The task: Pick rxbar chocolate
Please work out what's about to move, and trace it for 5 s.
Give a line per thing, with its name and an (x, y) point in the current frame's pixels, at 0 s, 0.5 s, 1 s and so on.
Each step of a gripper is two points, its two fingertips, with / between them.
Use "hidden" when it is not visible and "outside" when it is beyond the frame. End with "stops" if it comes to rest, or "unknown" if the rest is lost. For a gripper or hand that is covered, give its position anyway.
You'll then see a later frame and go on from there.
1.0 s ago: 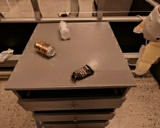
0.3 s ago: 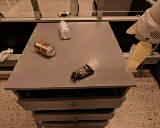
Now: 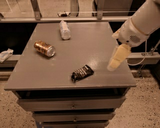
black chocolate RXBAR: (82, 73) (82, 73) (82, 73) (82, 73) (82, 72) (82, 69) stops
robot gripper: (110, 69)/(113, 36) (97, 71)/(102, 40) (86, 75)/(95, 48) (85, 76)/(95, 52) (84, 75)/(94, 58) (87, 70)/(92, 62) (90, 66)/(92, 62) (90, 66)/(92, 62) (90, 66)/(92, 62) (87, 73)/(92, 61) (83, 80)/(93, 60)

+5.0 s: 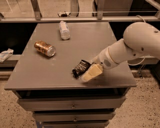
black chocolate RXBAR: (82, 69) (82, 69) (82, 69) (82, 69) (82, 69) (81, 69) (81, 68) (82, 65) (82, 62) (81, 57) (83, 49)
robot gripper: (83, 80)/(93, 60) (91, 77)/(99, 48) (94, 77)/(99, 47) (93, 79)/(97, 49) (88, 78)/(94, 50) (82, 76)/(91, 51) (78, 74)/(86, 56) (79, 68)/(86, 56) (80, 64)/(85, 56) (81, 58)/(84, 49) (84, 49)/(86, 40)

